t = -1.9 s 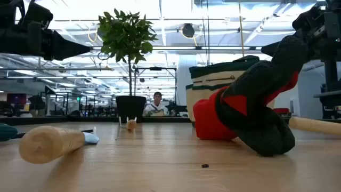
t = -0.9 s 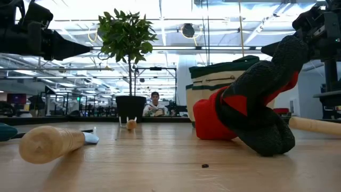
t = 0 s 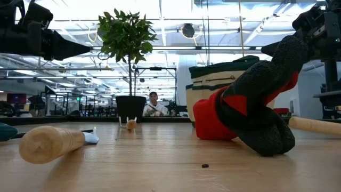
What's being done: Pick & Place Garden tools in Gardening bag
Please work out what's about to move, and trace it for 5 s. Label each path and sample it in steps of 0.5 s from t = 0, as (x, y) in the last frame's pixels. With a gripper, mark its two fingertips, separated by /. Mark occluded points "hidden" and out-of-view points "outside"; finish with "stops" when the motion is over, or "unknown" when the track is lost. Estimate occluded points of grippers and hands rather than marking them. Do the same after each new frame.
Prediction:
robot's left gripper: (91, 50)/(90, 49) (91, 50)/(90, 49) (91, 50)/(90, 49) (91, 50)/(90, 49) (91, 50)/(90, 49) (91, 50)/(90, 49) (91, 50)/(90, 49) (91, 50)/(90, 49) (90, 47)/(90, 47) (84, 6)/(83, 5) outside
robot's right gripper: (268, 55)/(268, 55) (268, 55)/(268, 55) (268, 55)/(268, 55) (268, 55)/(268, 55) (268, 55)/(268, 55) (268, 55)/(268, 55) (268, 55)/(268, 55) (266, 49)/(266, 49) (265, 35)/(265, 35) (266, 25)/(266, 25) (267, 25)/(264, 30)

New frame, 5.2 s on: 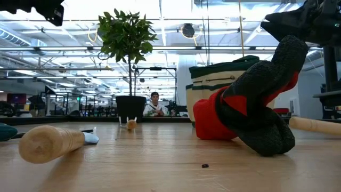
robot's left gripper: outside (54, 17)/(32, 4) (51, 20)/(28, 7) (53, 35)/(31, 23) (53, 40)/(30, 28) (37, 3)/outside outside outside outside outside outside

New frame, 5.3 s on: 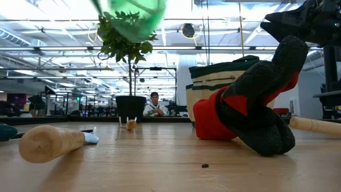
green spray bottle: (133, 8) (175, 23) (208, 46) (212, 63) (206, 64) (204, 68) (205, 72) (211, 76) (215, 79) (217, 80) (218, 79)
robot's left gripper: outside outside (195, 22)/(197, 20) (197, 42)/(199, 40) (192, 46)/(194, 44) (191, 55)/(193, 53) (199, 53)/(202, 51) (208, 46)/(211, 44) (203, 61)/(206, 60) (209, 58)/(212, 55) (208, 60)/(212, 57)
robot's right gripper: (267, 25)/(263, 31) (267, 25)/(263, 31) (266, 29)/(263, 35) (266, 36)/(262, 40) (266, 36)/(262, 41) (266, 37)/(262, 41) (266, 37)/(262, 42) (266, 38)/(262, 42) (266, 42)/(262, 46) (265, 45)/(262, 49) (264, 54)/(261, 57)

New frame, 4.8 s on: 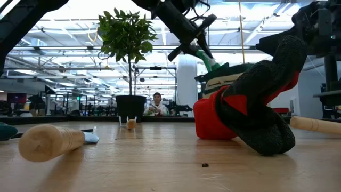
green spray bottle: (219, 79) (217, 81) (215, 83) (215, 82) (217, 80) (213, 80) (210, 80) (207, 80) (206, 80) (205, 86) (205, 91)
beige and green gardening bag: (233, 95) (232, 95) (231, 95) (230, 95) (229, 95) (224, 95) (218, 95) (214, 95) (214, 95) stops
robot's left gripper: (208, 60)/(211, 58) (203, 65)/(207, 62) (203, 65)/(207, 62) (203, 65)/(207, 62) (210, 60)/(213, 56) (203, 65)/(207, 62) (204, 63)/(208, 60) (200, 65)/(204, 63) (201, 64)/(205, 63) (199, 64)/(203, 63) (202, 76)/(206, 75)
robot's right gripper: (265, 49)/(261, 53) (265, 68)/(262, 70) (259, 57)/(255, 57) (247, 57)/(239, 56) (242, 69)/(239, 68) (223, 68)/(223, 68) (215, 63)/(215, 63) (216, 66)/(216, 66) (216, 66)/(216, 66) (217, 66)/(216, 66) (219, 72)/(219, 72)

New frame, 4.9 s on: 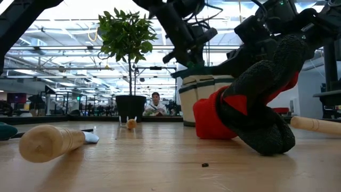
robot's left gripper: (201, 74)/(205, 73) (200, 77)/(204, 76) (191, 83)/(197, 82) (182, 48)/(188, 47) (143, 22)/(146, 18) (115, 22)/(114, 19) (107, 24)/(105, 19) (106, 33)/(105, 27) (106, 33)/(105, 27) (107, 32)/(106, 26) (110, 30)/(108, 24)
robot's right gripper: (219, 72)/(219, 72) (218, 69)/(218, 69) (219, 70)/(217, 70) (219, 69)/(216, 69) (220, 43)/(216, 45) (244, 24)/(233, 31) (302, 71)/(283, 80) outside/(324, 102) outside/(322, 114) (307, 55)/(286, 66) (291, 55)/(264, 63)

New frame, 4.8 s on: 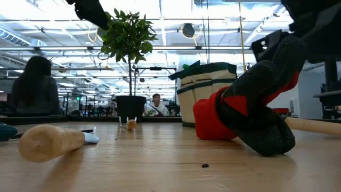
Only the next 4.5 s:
red and black glove: (249, 105) (249, 109) (234, 108) (227, 112) (219, 116) (200, 59) (195, 10) (192, 29) (196, 53) (200, 73)
robot's right gripper: (292, 53)/(268, 60) (300, 89)/(271, 92) (266, 99)/(245, 90) (256, 101)/(234, 91) (231, 117)/(225, 114) (213, 67)/(213, 67) outside (202, 33)/(202, 33) (211, 57)/(211, 57) (217, 66)/(218, 68)

